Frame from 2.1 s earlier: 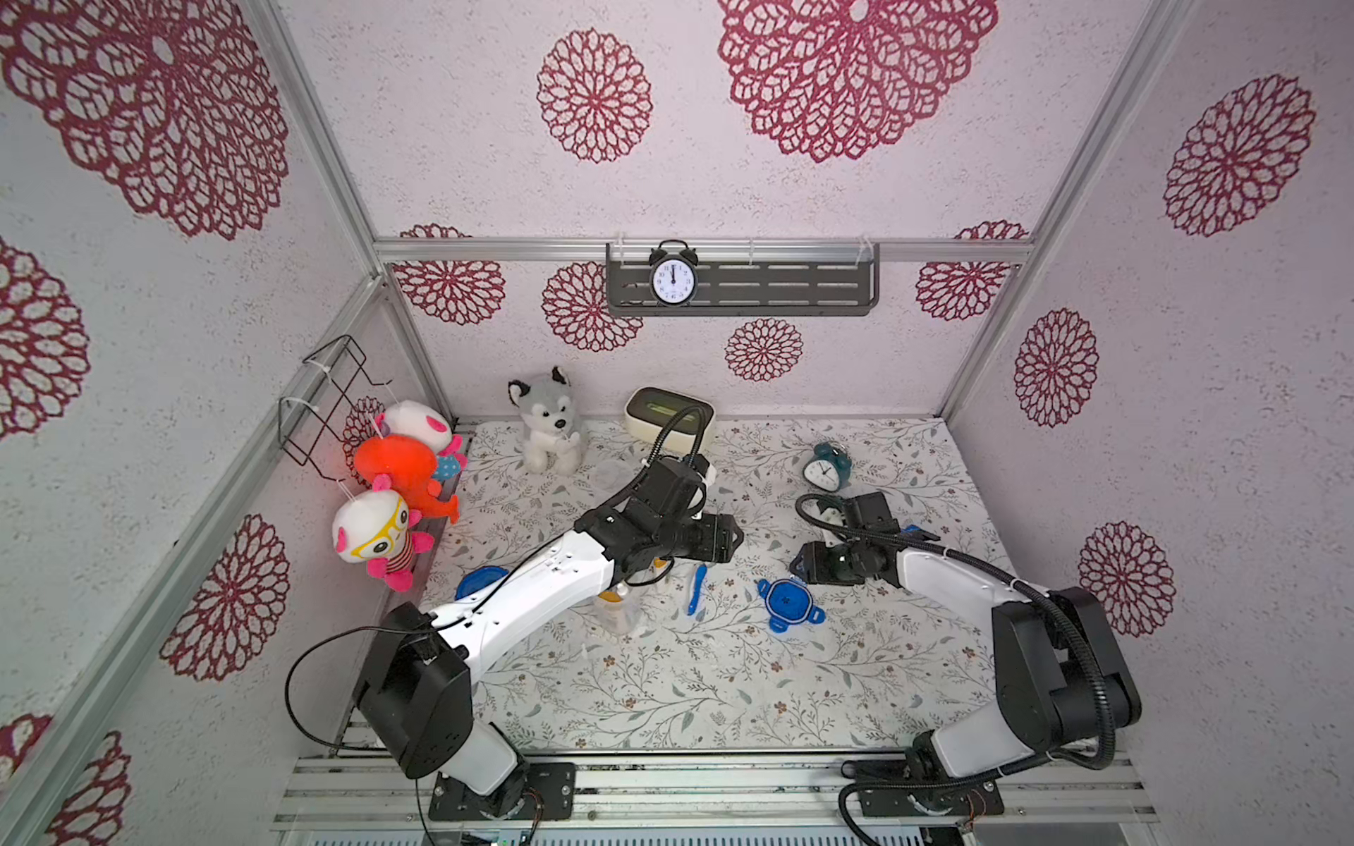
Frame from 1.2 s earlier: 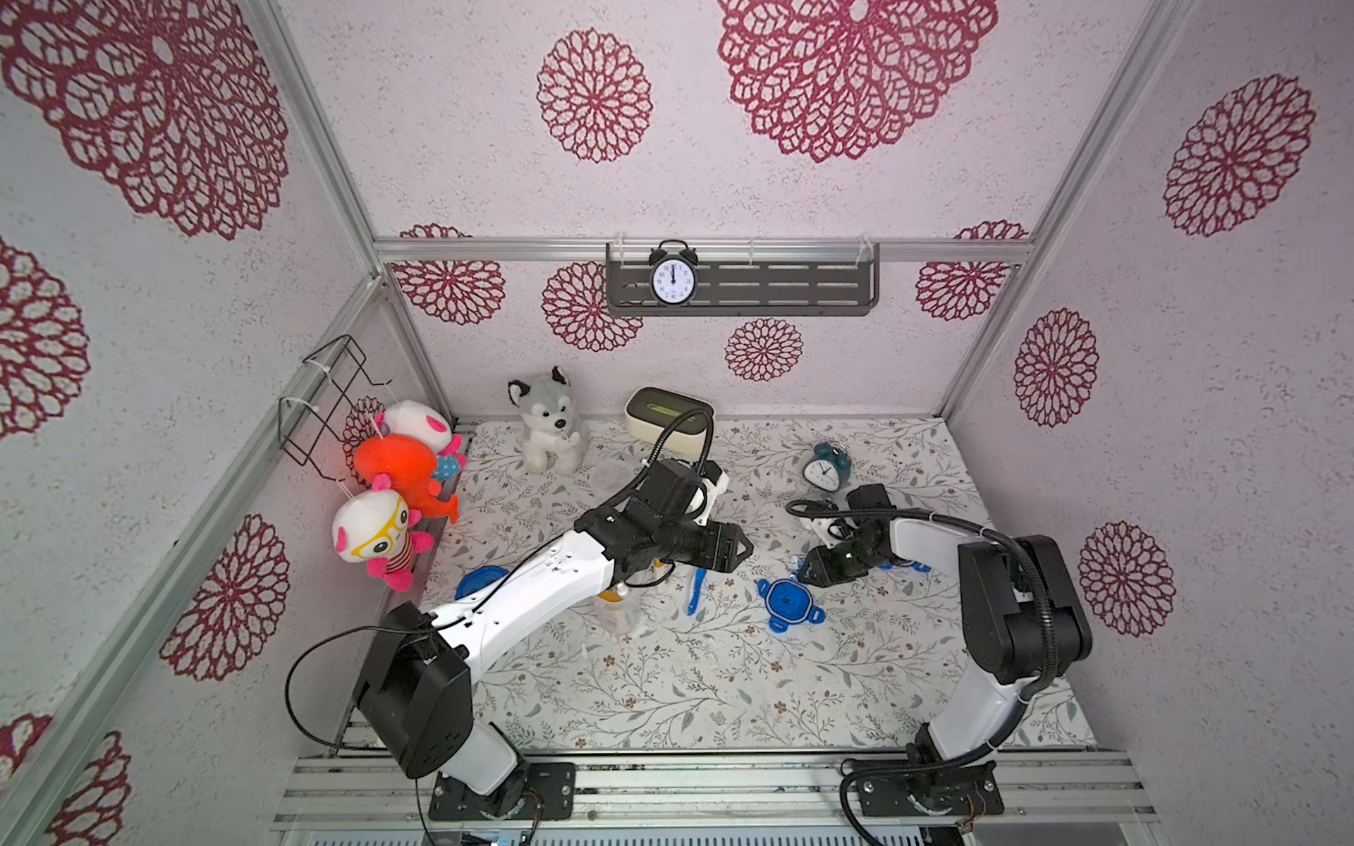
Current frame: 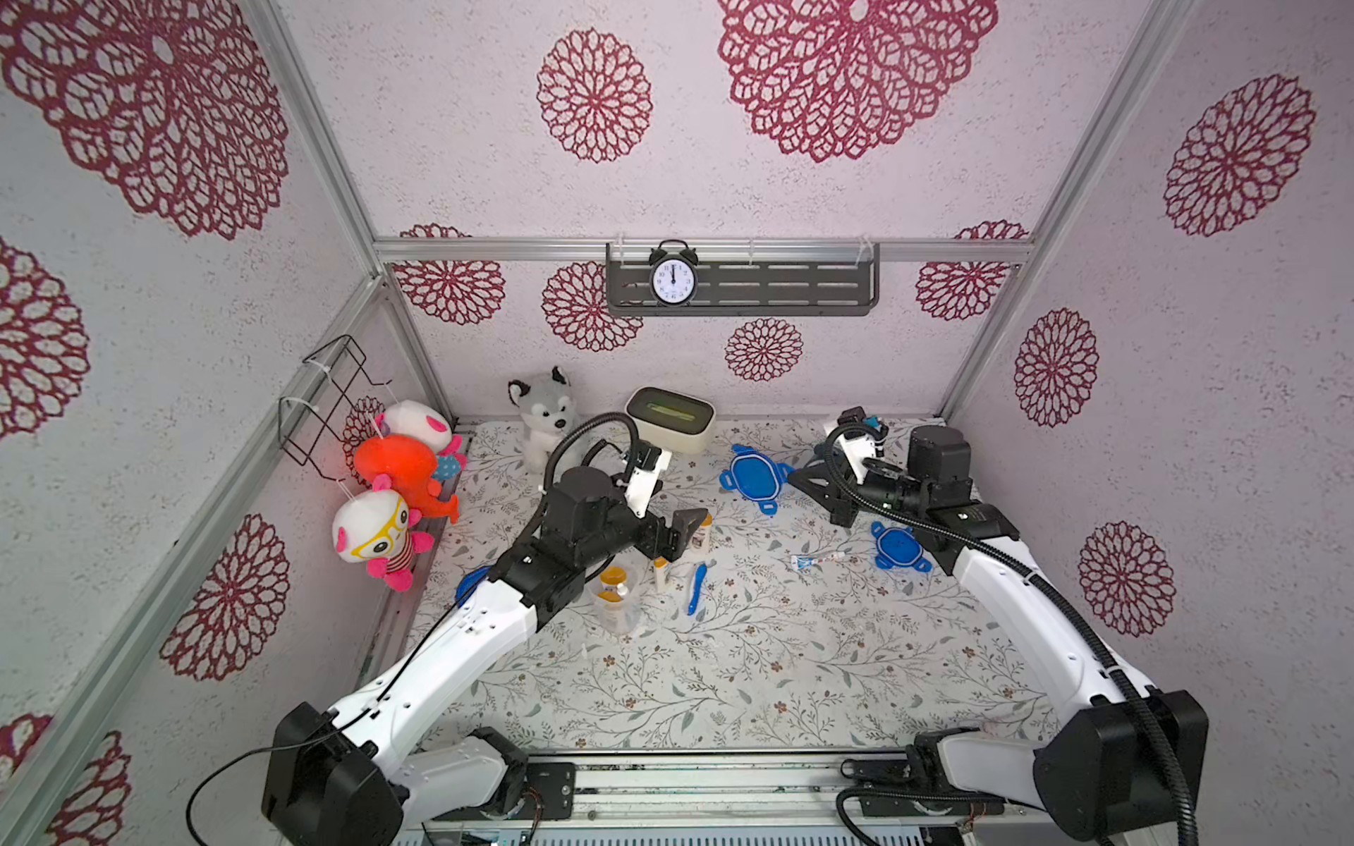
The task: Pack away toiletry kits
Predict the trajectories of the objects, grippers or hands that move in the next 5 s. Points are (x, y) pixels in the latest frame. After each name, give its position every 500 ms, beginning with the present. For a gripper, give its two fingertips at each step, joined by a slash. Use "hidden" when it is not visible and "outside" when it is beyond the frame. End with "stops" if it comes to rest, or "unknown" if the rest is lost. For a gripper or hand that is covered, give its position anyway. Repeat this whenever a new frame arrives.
blue clip lid: (755, 478) (721, 489) (707, 485) (700, 465) (704, 459) (709, 458) (713, 457) (711, 458) (693, 477) (647, 531) (626, 556)
robot's left gripper: (662, 484)/(705, 513) (660, 467)/(692, 504) (695, 481)/(698, 488) (686, 452)/(690, 457) (700, 457)/(702, 463) (708, 466)/(709, 471) (712, 464)/(713, 468) (709, 453)/(714, 479) (594, 461)/(640, 493) (522, 528)/(579, 524) (540, 560)/(591, 552)
robot's right gripper: (788, 478)/(788, 477) (759, 484)/(759, 483) (752, 489)/(752, 483) (770, 442)/(782, 446) (763, 427)/(766, 446) (739, 440)/(740, 457) (736, 442)/(736, 450) (735, 448)/(735, 451) (721, 451)/(721, 453) (661, 508)/(662, 510) (633, 531)/(634, 531)

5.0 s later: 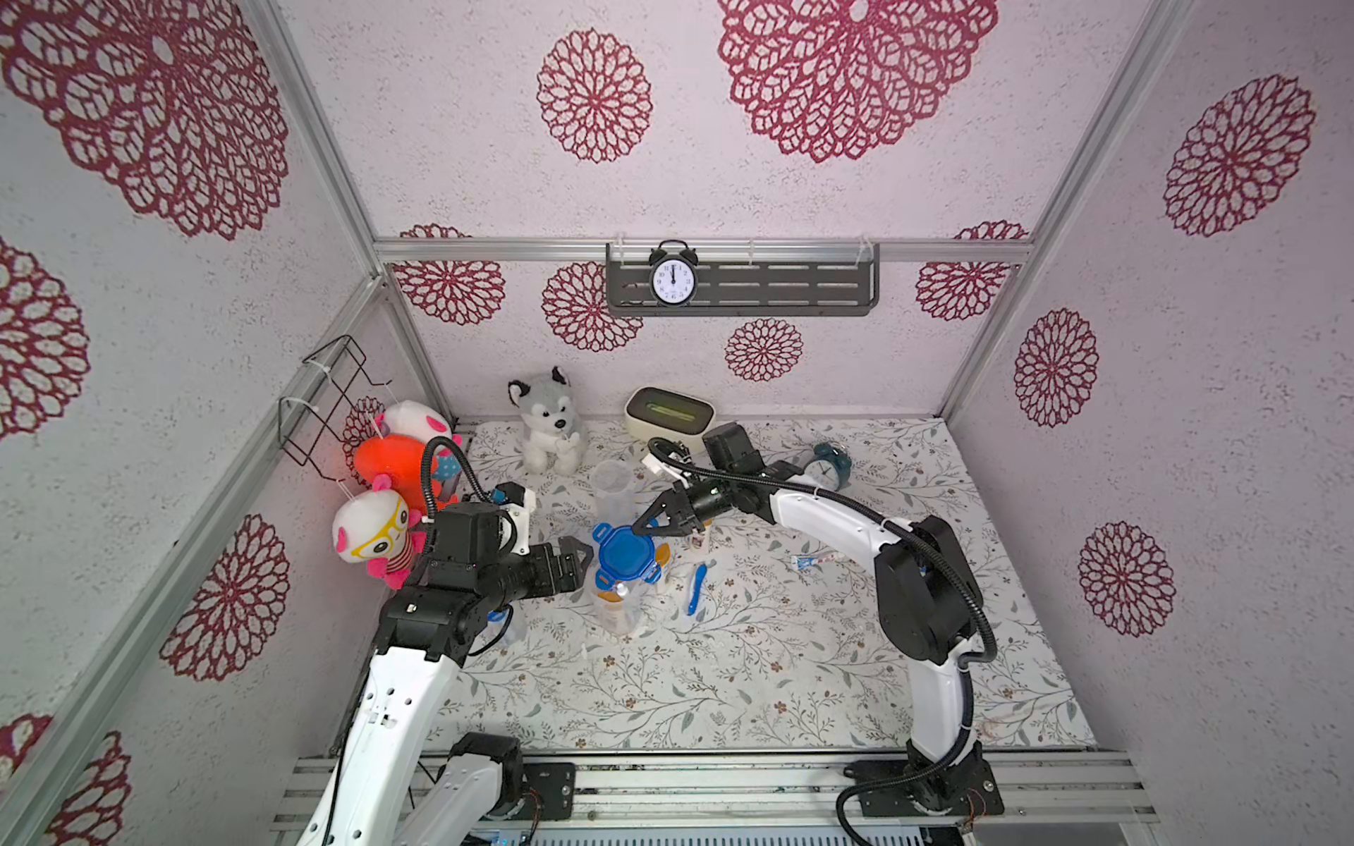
blue clip lid: (626, 556) (611, 575) (613, 584) (615, 540) (621, 543) (614, 561) (609, 577) stops
robot's left gripper: (540, 560)/(591, 552) (549, 578)/(594, 566) (560, 571)/(599, 560) (554, 554)/(597, 540) (551, 541)/(595, 525) (545, 533)/(597, 522) (554, 557)/(605, 551) (558, 556)/(606, 550) (564, 561)/(605, 557) (571, 568)/(607, 564) (575, 569)/(609, 565)
robot's right gripper: (633, 531)/(634, 531) (616, 547)/(618, 548) (616, 557)/(618, 558) (630, 528)/(631, 530) (646, 533)/(648, 535) (635, 559)/(636, 561) (634, 575)/(635, 577) stops

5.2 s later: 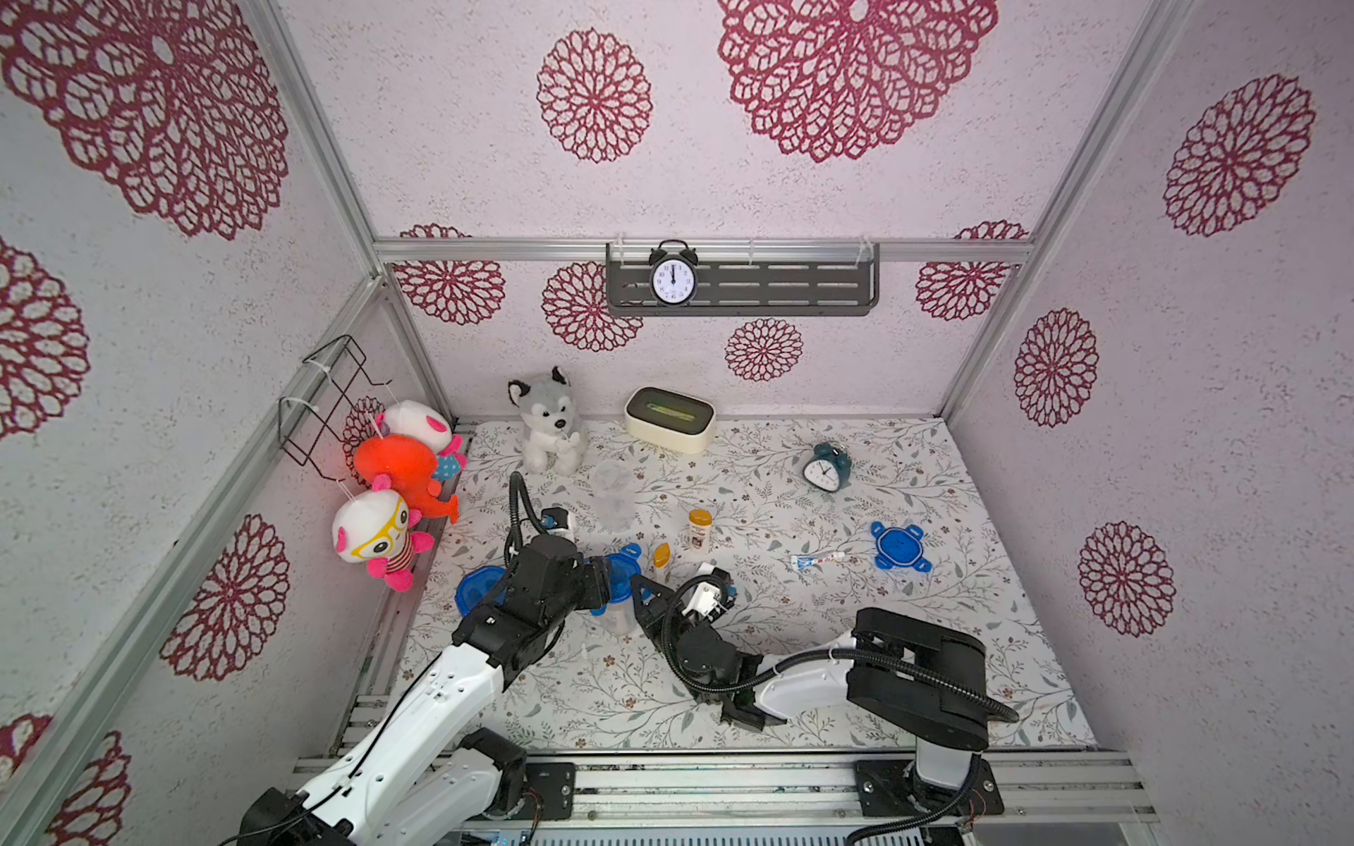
robot's left gripper: (577, 568)/(609, 564) (578, 569)/(608, 566) (577, 570)/(608, 567) (577, 569)/(608, 566) (575, 571)/(610, 568) (575, 571)/(610, 568) (577, 572)/(610, 569) (580, 572)/(610, 569) (578, 573)/(610, 570) (560, 566)/(606, 561) (580, 556)/(638, 564)
robot's right gripper: (633, 577)/(636, 582) (636, 579)/(641, 586) (641, 582)/(648, 590) (646, 589)/(648, 590) (645, 586)/(646, 587) (643, 579)/(643, 580) (639, 576)/(642, 579) (638, 575)/(645, 584) (656, 574)/(672, 584) (694, 573)/(716, 584) (769, 552)/(802, 559)

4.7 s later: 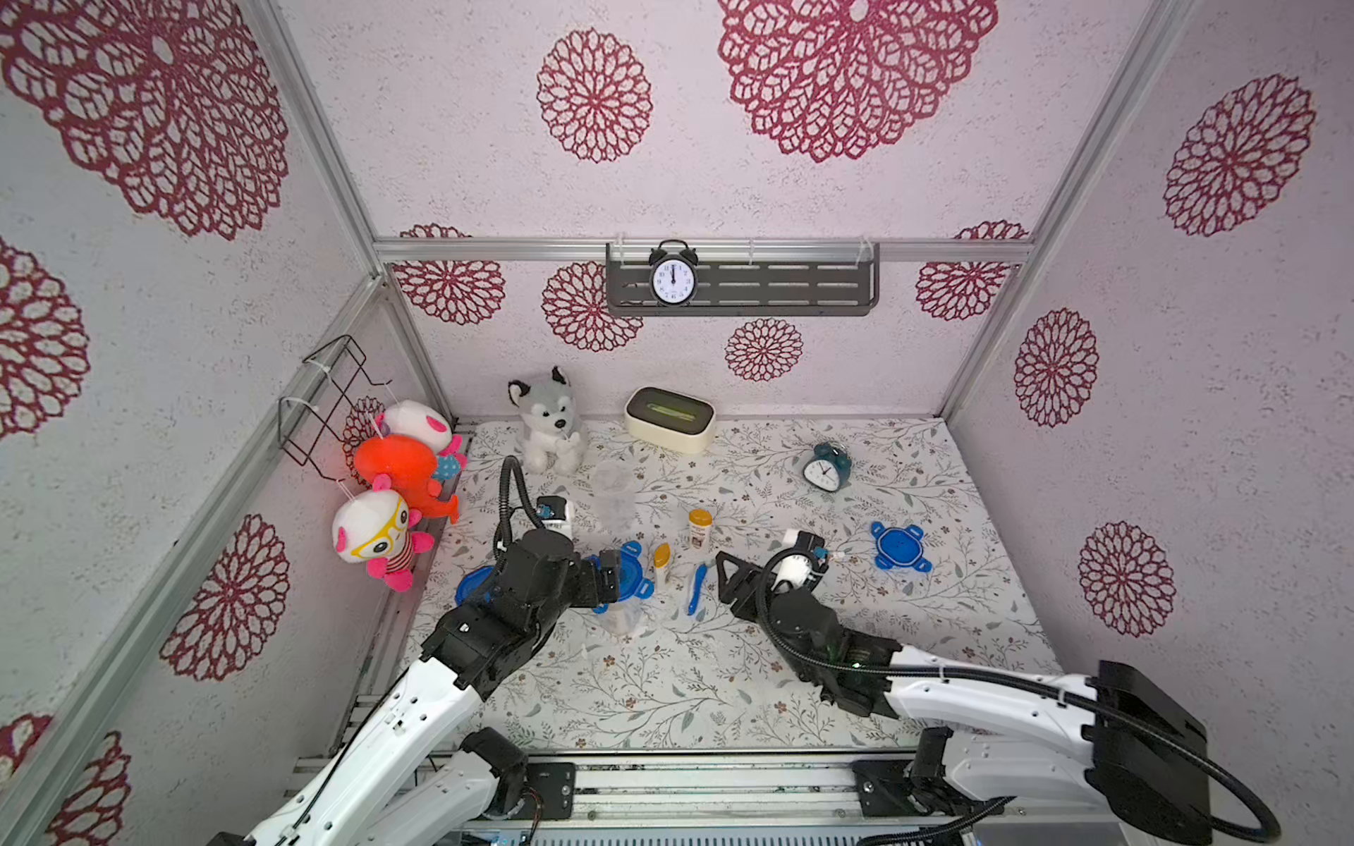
robot's left gripper: (561, 556)/(618, 555) (588, 557)/(646, 568) (593, 561)/(650, 575) (588, 566)/(645, 579) (588, 568)/(643, 582) (586, 569)/(642, 582) (589, 568)/(643, 585) stops
robot's right gripper: (719, 556)/(748, 567) (766, 565)/(799, 568) (755, 560)/(779, 564) (756, 561)/(775, 564) (761, 560)/(779, 565) (765, 556)/(782, 561) (767, 553)/(784, 559) (772, 553)/(788, 560) (777, 552)/(793, 559) stops

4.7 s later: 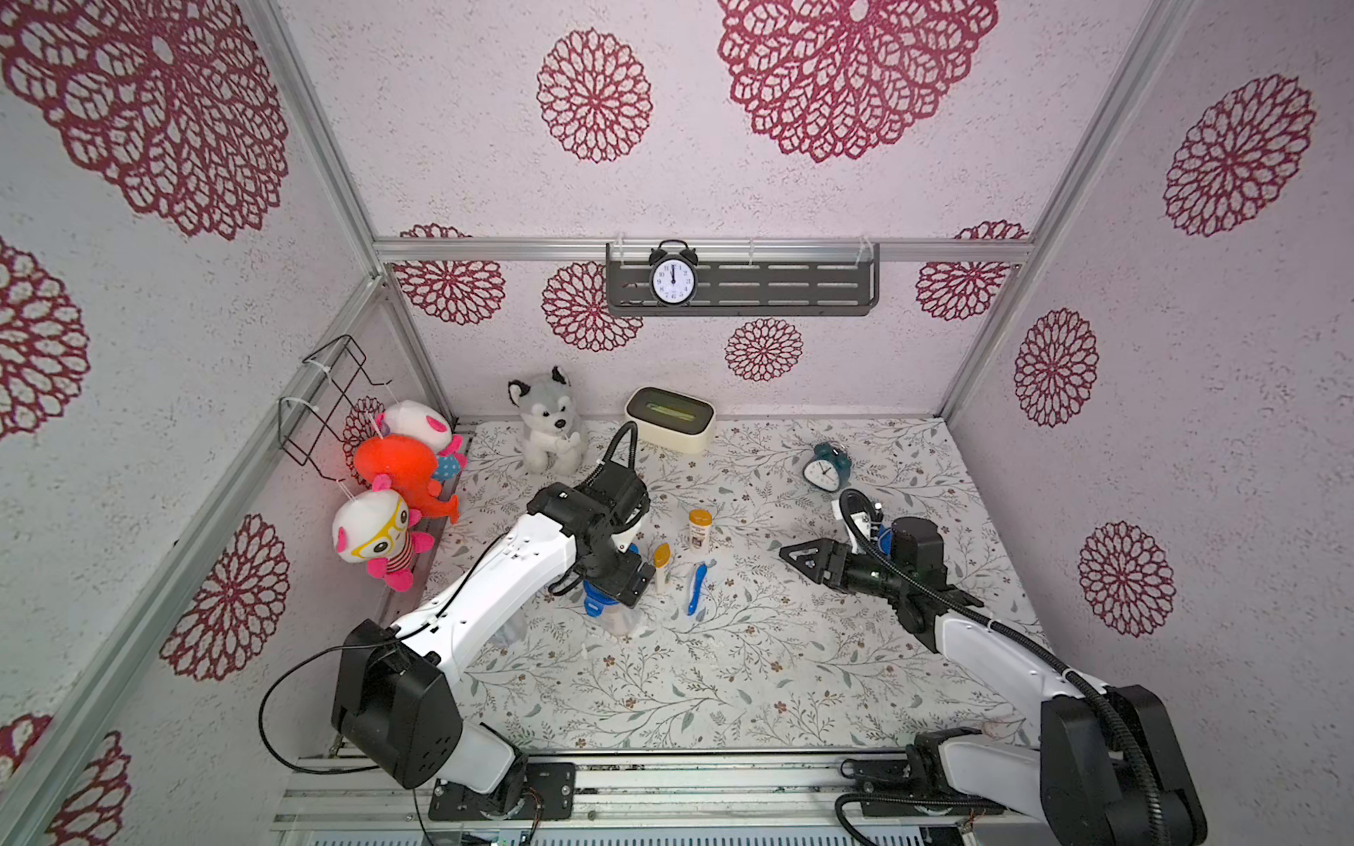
robot's left gripper: (588, 567)/(637, 594) (592, 566)/(639, 595) (591, 566)/(633, 594) (590, 567)/(635, 598) (595, 565)/(642, 596) (549, 561)/(605, 568) (545, 574)/(600, 567) (567, 574)/(610, 562) (577, 580)/(613, 566) stops
robot's right gripper: (781, 552)/(796, 560) (785, 551)/(799, 559) (788, 548)/(801, 558) (789, 550)/(803, 559) (789, 549)/(803, 559) (719, 558)/(730, 564) (659, 566)/(671, 575) (639, 570)/(650, 578) (638, 569)/(646, 575) stops

